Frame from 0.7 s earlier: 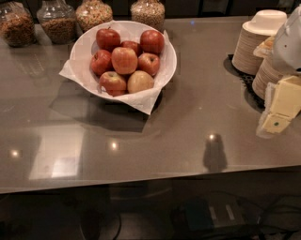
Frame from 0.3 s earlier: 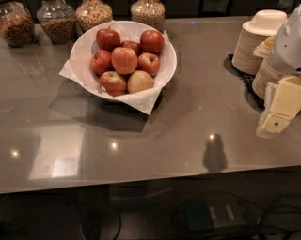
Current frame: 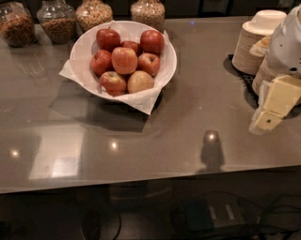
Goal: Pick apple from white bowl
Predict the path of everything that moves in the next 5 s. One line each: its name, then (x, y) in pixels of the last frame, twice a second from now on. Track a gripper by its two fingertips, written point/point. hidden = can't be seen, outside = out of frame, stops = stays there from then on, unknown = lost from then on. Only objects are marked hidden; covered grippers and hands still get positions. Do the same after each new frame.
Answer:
cream robot gripper: (253, 131)/(250, 52) (220, 120)/(227, 49) (190, 105)/(204, 37) (164, 90)/(183, 22) (147, 82)/(164, 17) (132, 77)/(146, 17) (122, 72)/(132, 27) (116, 71)/(123, 36) (113, 77)/(122, 38) (111, 79)/(120, 43) (113, 76)/(119, 45)

